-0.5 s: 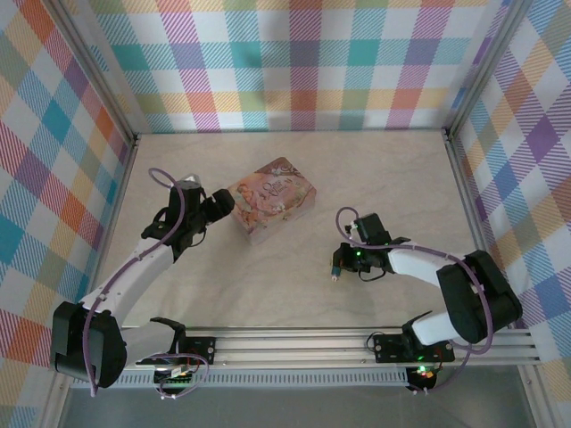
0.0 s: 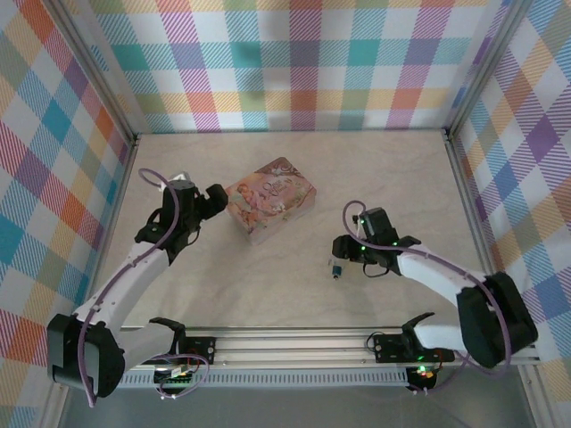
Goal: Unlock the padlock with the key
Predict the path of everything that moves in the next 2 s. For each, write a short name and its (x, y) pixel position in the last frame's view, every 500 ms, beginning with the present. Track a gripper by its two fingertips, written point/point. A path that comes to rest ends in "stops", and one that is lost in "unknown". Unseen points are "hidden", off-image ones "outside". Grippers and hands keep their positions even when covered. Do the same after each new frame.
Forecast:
robot's left gripper: (191, 206)/(217, 192) (150, 198)/(180, 179) (142, 212)/(173, 195) (165, 219)/(196, 211) (175, 216)/(205, 211)
robot's right gripper: (335, 248)/(349, 251) (363, 214)/(395, 217) (386, 212)/(418, 214) (376, 210)/(406, 209) (379, 202)/(409, 202)

